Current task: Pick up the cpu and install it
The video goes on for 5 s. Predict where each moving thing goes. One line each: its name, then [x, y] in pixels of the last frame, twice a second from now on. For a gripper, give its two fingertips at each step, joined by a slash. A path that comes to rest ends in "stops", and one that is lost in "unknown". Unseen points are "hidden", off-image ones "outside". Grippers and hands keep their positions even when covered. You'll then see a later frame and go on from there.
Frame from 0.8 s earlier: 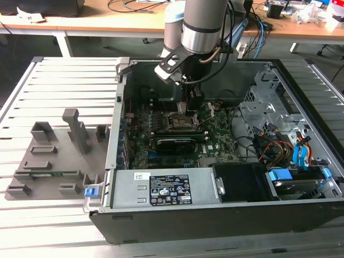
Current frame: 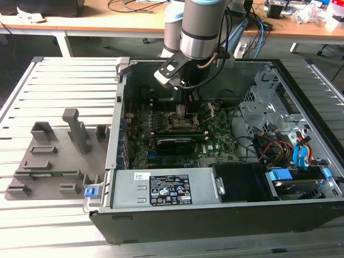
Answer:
square silver CPU: [185, 111] [185, 112] [184, 113] [184, 114] [183, 115] [183, 117] stops
gripper: [187, 118]/[184, 107] [187, 119]/[184, 108] [187, 121]/[184, 110] [187, 122]/[184, 111] [186, 123]/[183, 112] [184, 126]/[182, 115] [183, 127]/[181, 116] stops

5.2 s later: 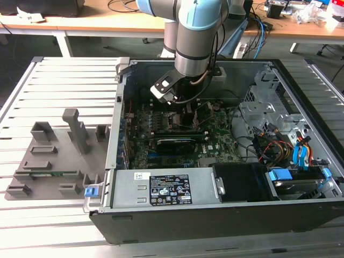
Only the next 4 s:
gripper: [183, 129]/[181, 116] [183, 130]/[181, 117] [183, 128]/[181, 115] [183, 125]/[181, 112] [183, 118]/[182, 112] [183, 113]/[183, 112] [183, 112]/[183, 112] [183, 112]/[183, 112] [184, 107]/[184, 107]

